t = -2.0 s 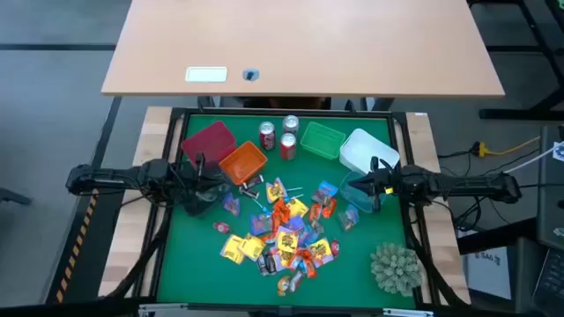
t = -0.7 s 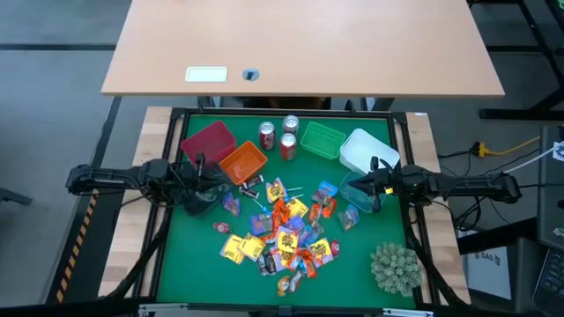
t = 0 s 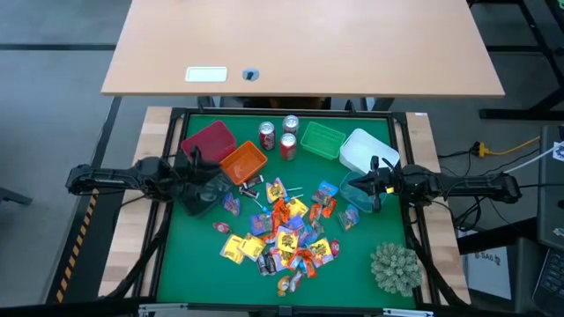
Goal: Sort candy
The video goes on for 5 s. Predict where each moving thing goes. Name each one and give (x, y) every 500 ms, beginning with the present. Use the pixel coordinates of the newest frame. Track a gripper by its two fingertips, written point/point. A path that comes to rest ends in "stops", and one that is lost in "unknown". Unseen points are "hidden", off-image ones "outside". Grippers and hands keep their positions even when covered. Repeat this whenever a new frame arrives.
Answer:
yellow and purple candy packet: (276, 190) (276, 190) (276, 190) (276, 190) (276, 190) (276, 190) (276, 190) (278, 190) (279, 189) (280, 187) (268, 168)
robot's left gripper: (222, 166)/(222, 171) (226, 159)/(226, 168) (250, 159)/(251, 169) (274, 170)/(275, 179) (277, 179)/(278, 188) (276, 181)/(277, 190) (275, 183)/(276, 192) (277, 186)/(278, 195) (278, 189)/(279, 191) (278, 188)/(278, 188) (271, 171)/(271, 171)

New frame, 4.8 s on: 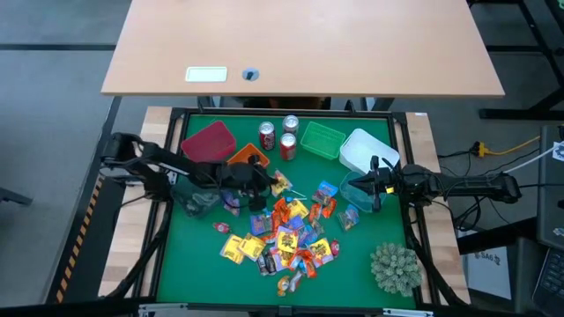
yellow and purple candy packet: (280, 182) (249, 146) (218, 134) (215, 138) (215, 143) hidden (215, 144) stops
robot's left gripper: (278, 182)/(278, 182) (247, 146)/(247, 146) (215, 133)/(215, 133) (211, 130)/(214, 133) (225, 141)/(229, 145) (239, 146)/(242, 151) (243, 153)/(246, 158) (245, 155)/(247, 160) (246, 154)/(248, 160) (250, 165)/(252, 171) (253, 177)/(253, 184)
robot's right gripper: (348, 183)/(348, 182) (348, 183)/(348, 182) (348, 183)/(348, 182) (349, 180)/(349, 180) (354, 177)/(354, 170) (337, 181)/(337, 171) (320, 190)/(321, 180) (320, 196)/(321, 187) (322, 199)/(322, 190) stops

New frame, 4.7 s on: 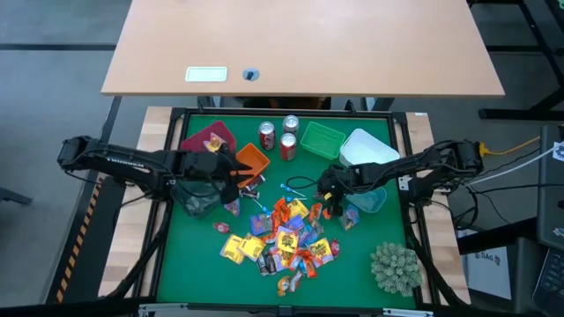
blue candy packet: (324, 193) (333, 181) (341, 169) hidden hidden (372, 162) stops
robot's left gripper: (252, 170)/(254, 176) (253, 184)/(254, 191) (265, 199)/(265, 206) (270, 203)/(270, 210) (270, 202)/(270, 211) (270, 203)/(269, 214) (265, 206)/(264, 217) (262, 217)/(261, 228) (261, 218)/(260, 228) (259, 219)/(258, 229) (259, 223)/(259, 225)
robot's right gripper: (322, 195)/(322, 194) (320, 192)/(320, 192) (339, 180)/(339, 180) (364, 152)/(364, 152) (367, 154)/(369, 149) (366, 156)/(369, 147) (366, 156)/(369, 147) (365, 156)/(369, 147) (361, 153)/(365, 145) (346, 161)/(349, 153) (331, 166)/(333, 158)

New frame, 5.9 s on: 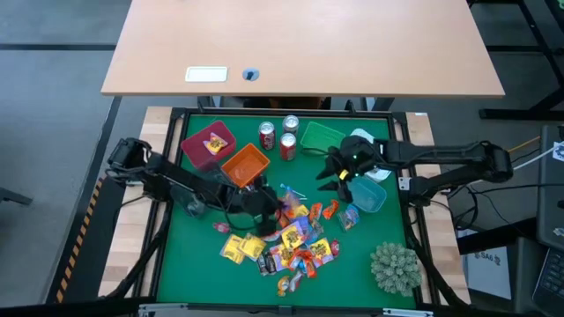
purple candy packet: (290, 200) (296, 192) (302, 184) (303, 181) (320, 168) (349, 151) (363, 146) (362, 151) stops
robot's left gripper: (285, 205)/(285, 205) (298, 190)/(298, 190) (301, 188)/(301, 188) (301, 187)/(301, 188) (300, 184)/(302, 191) (299, 184)/(302, 192) (298, 186)/(300, 194) (299, 194)/(301, 202) (290, 204)/(290, 212) (289, 211)/(287, 220) (283, 215)/(281, 223)
robot's right gripper: (318, 189)/(316, 180) (313, 192)/(311, 182) (312, 187)/(310, 178) (310, 183)/(310, 181) (320, 174)/(320, 173) (363, 148)/(363, 147) (373, 142)/(373, 141) (371, 145)/(375, 138) (369, 147)/(375, 138) (366, 152)/(371, 143) (366, 152)/(371, 143)

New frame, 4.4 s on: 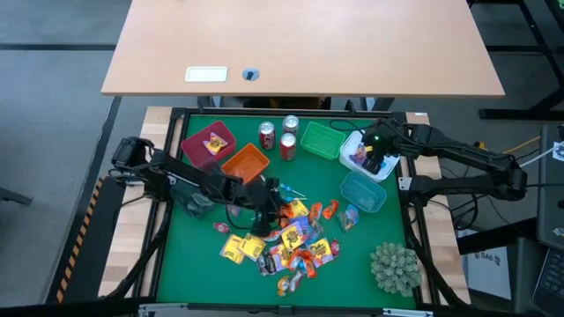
orange wrapped candy: (281, 218) (281, 218) (281, 218) (281, 218) (280, 212) (269, 193) (247, 173) stops
robot's left gripper: (289, 209)/(287, 217) (284, 215)/(282, 223) (278, 217)/(276, 224) (276, 219)/(276, 221) (278, 216)/(278, 216) (280, 182)/(280, 182) (251, 153)/(252, 154) (246, 149)/(249, 154) (249, 155)/(252, 161) stops
robot's right gripper: (367, 152)/(372, 142) (366, 152)/(371, 143) (366, 152)/(371, 143) (366, 152)/(371, 143) (365, 150)/(371, 141) (353, 159)/(357, 150) (346, 166)/(347, 157) (332, 189)/(331, 178) (328, 210)/(325, 200) (331, 213)/(328, 203) (333, 212)/(330, 202)

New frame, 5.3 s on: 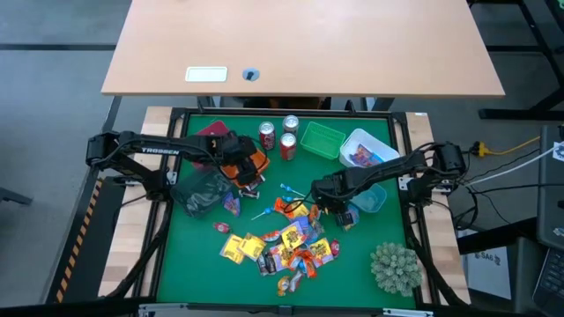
orange wrapped candy: (327, 209) (310, 201) (293, 194) (270, 170) (254, 159) (251, 159) stops
robot's left gripper: (250, 155)/(253, 161) (254, 162)/(256, 169) (258, 190)/(259, 197) (250, 216)/(251, 223) (251, 212)/(252, 220) (251, 214)/(252, 221) (245, 232)/(246, 239) (237, 252)/(237, 260) (235, 255)/(235, 262) (236, 253)/(236, 260) (236, 257)/(236, 257)
robot's right gripper: (332, 210)/(331, 204) (326, 207)/(325, 203) (297, 197)/(295, 193) (267, 171)/(267, 167) (249, 159)/(249, 156) (248, 161)/(248, 158) (249, 160)/(250, 151) (249, 163)/(250, 151) (261, 179)/(260, 167) (299, 194)/(296, 181) (325, 200)/(322, 187)

